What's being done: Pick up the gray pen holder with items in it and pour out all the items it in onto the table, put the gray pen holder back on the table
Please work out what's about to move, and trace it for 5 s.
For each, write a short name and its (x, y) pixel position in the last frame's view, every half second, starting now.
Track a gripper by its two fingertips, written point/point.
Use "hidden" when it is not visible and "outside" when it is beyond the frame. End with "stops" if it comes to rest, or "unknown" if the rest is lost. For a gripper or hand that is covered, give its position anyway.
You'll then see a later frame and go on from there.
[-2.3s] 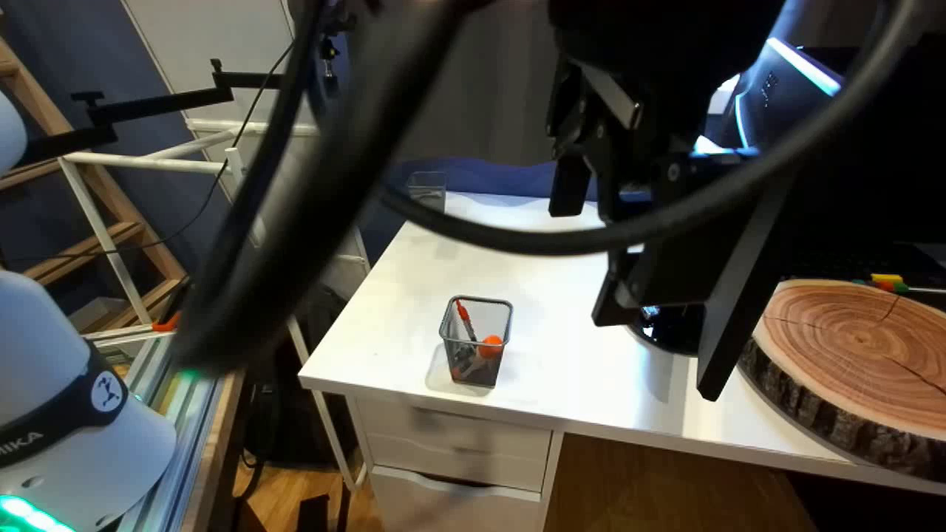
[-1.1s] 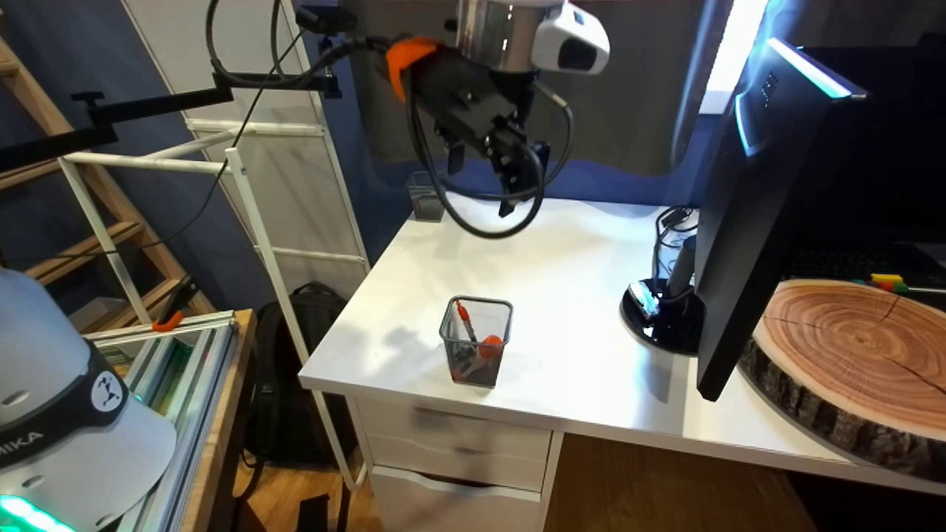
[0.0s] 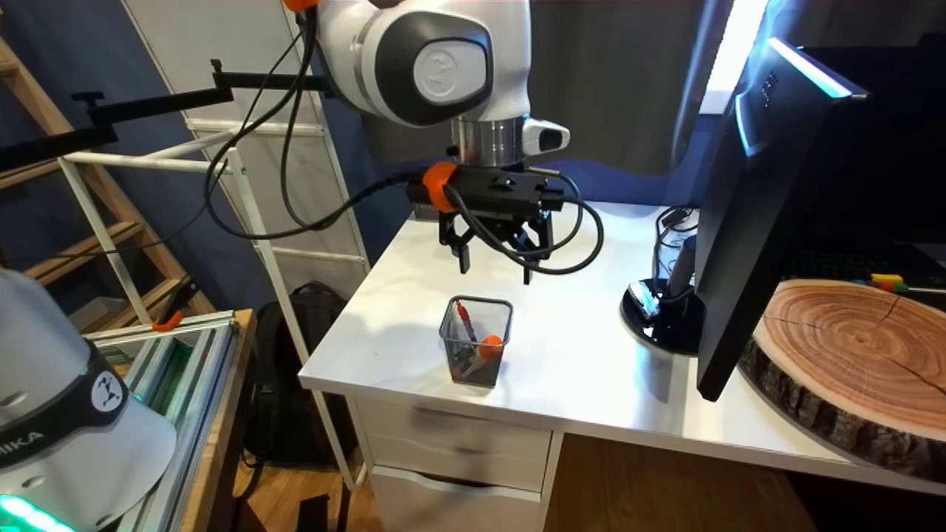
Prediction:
gray mesh pen holder: (475, 341) (475, 341) (475, 341) (473, 337) (472, 337) (470, 338) (468, 331) (497, 308) (524, 281) (546, 230) (555, 197)
orange and white glue stick: (482, 356) (482, 356) (482, 356) (475, 351) (472, 351) (470, 352) (467, 345) (495, 320) (523, 288) (547, 234) (548, 206)
red pen: (470, 331) (470, 331) (470, 331) (471, 325) (470, 325) (469, 328) (468, 321) (498, 297) (523, 274) (542, 228) (548, 199)
red pocket knife: (464, 368) (464, 368) (464, 368) (463, 361) (462, 360) (461, 360) (460, 353) (490, 329) (520, 302) (549, 252) (559, 220)
black keychain with ring: (473, 368) (473, 368) (473, 368) (472, 364) (471, 364) (470, 365) (468, 358) (498, 334) (528, 308) (554, 254) (562, 220)
gripper: (527, 281)/(470, 271) (526, 305)/(472, 290) (533, 325)/(479, 307) (530, 315)/(492, 298) (515, 335)/(465, 308) (507, 350)/(478, 331) (498, 332)/(495, 330) (516, 320)/(512, 318) (552, 250)/(548, 249) (584, 214)/(580, 215) (571, 163)/(567, 164)

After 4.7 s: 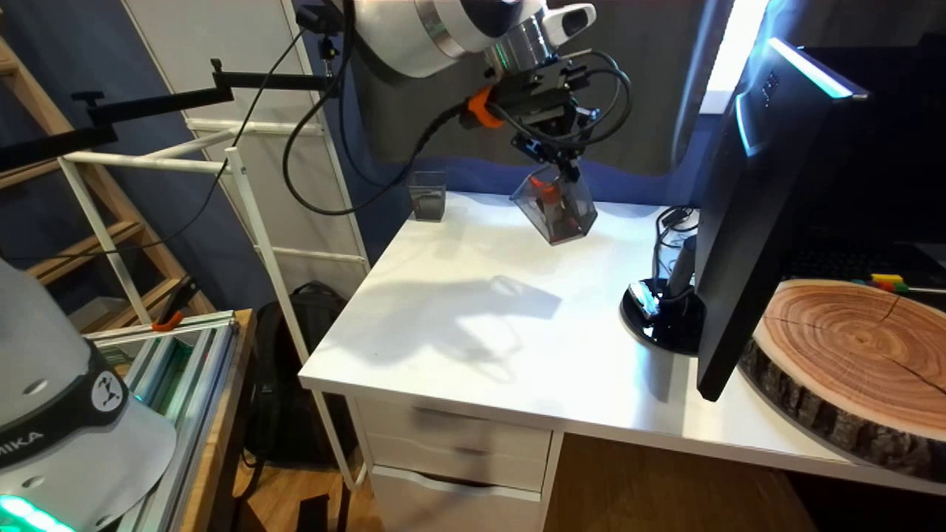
gray mesh pen holder: (554, 202) (556, 194) (554, 185) (551, 185) (547, 194) (542, 212) (542, 232) (547, 238) (550, 235) (551, 233) (558, 228)
orange and white glue stick: (556, 208) (545, 205) (542, 196) (540, 195) (536, 205) (532, 223) (533, 243) (538, 251) (531, 251) (504, 257) (492, 276)
red pen: (550, 202) (547, 198) (545, 190) (542, 191) (538, 201) (532, 222) (530, 245) (531, 254) (527, 256) (513, 263) (507, 265)
red pocket knife: (562, 226) (558, 216) (556, 204) (553, 201) (548, 209) (544, 226) (545, 248) (545, 257) (540, 258) (525, 265) (518, 272)
black keychain with ring: (563, 226) (561, 217) (558, 206) (555, 204) (549, 212) (544, 230) (543, 251) (544, 259) (537, 260) (521, 268) (510, 296)
gripper: (577, 181)/(573, 181) (574, 165)/(570, 166) (561, 146)/(558, 147) (561, 165)/(558, 167) (562, 171)/(560, 173) (545, 181)/(543, 183) (549, 209)/(547, 211) (553, 215)/(551, 217) (555, 213)/(553, 215) stops

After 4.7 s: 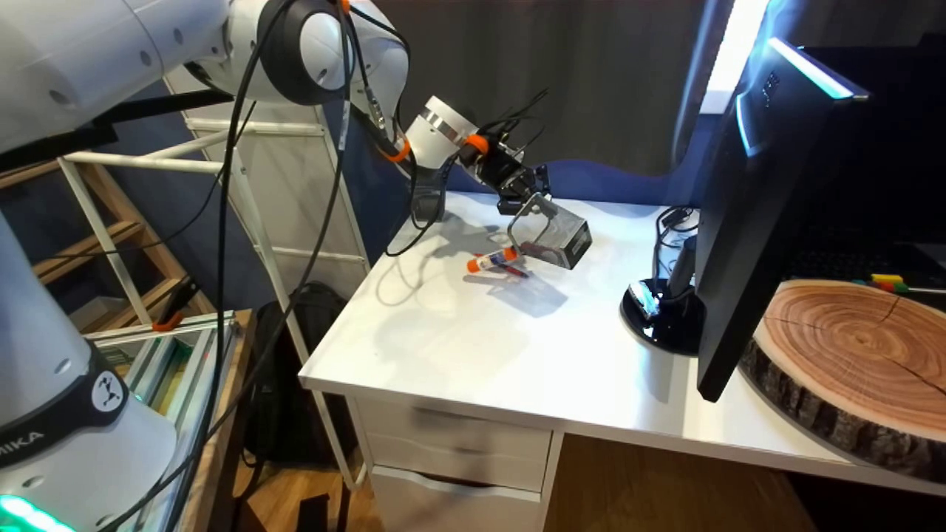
gray mesh pen holder: (551, 232) (563, 224) (574, 214) (574, 202) (565, 198) (565, 198) (566, 198) (561, 199) (550, 214) (549, 220) (541, 233)
orange and white glue stick: (492, 260) (492, 289) (488, 315) (476, 328) stops
black keychain with ring: (513, 272) (508, 316) (504, 350) stops
gripper: (557, 210)/(555, 212) (570, 206)/(568, 208) (578, 198)/(576, 200) (587, 176)/(584, 178) (577, 172)/(574, 174) (570, 181)/(567, 183) (577, 175)/(575, 177) (576, 173)/(574, 173) (565, 201)/(563, 200) (558, 216)/(556, 215) (551, 225)/(551, 224)

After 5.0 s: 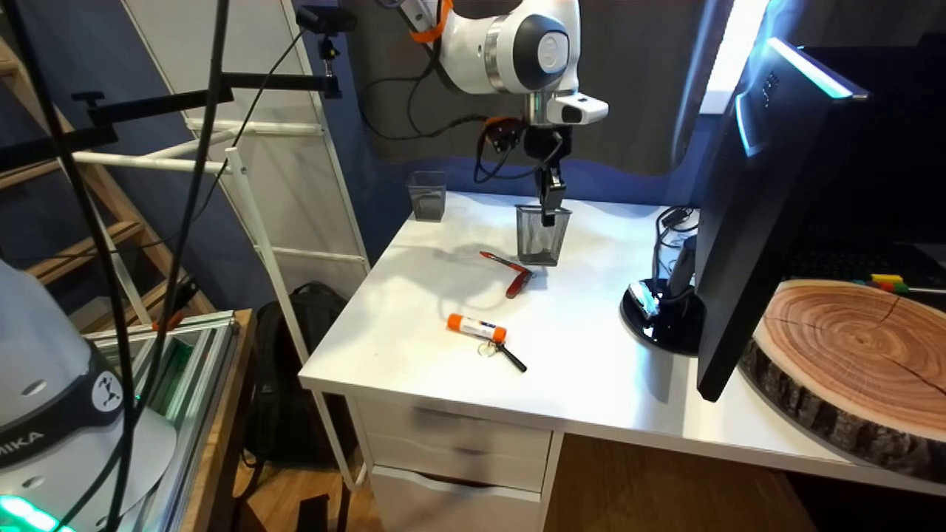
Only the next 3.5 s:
gray mesh pen holder: (541, 233) (547, 223) (554, 214) (568, 211) (569, 209) (568, 202) (567, 202) (561, 214)
gripper: (551, 225)/(551, 224) (553, 215)/(553, 214) (558, 207)/(559, 206) (568, 209)/(569, 208) (567, 207)/(568, 205) (571, 200)/(572, 199) (567, 198)/(567, 197) (562, 209)/(563, 207)

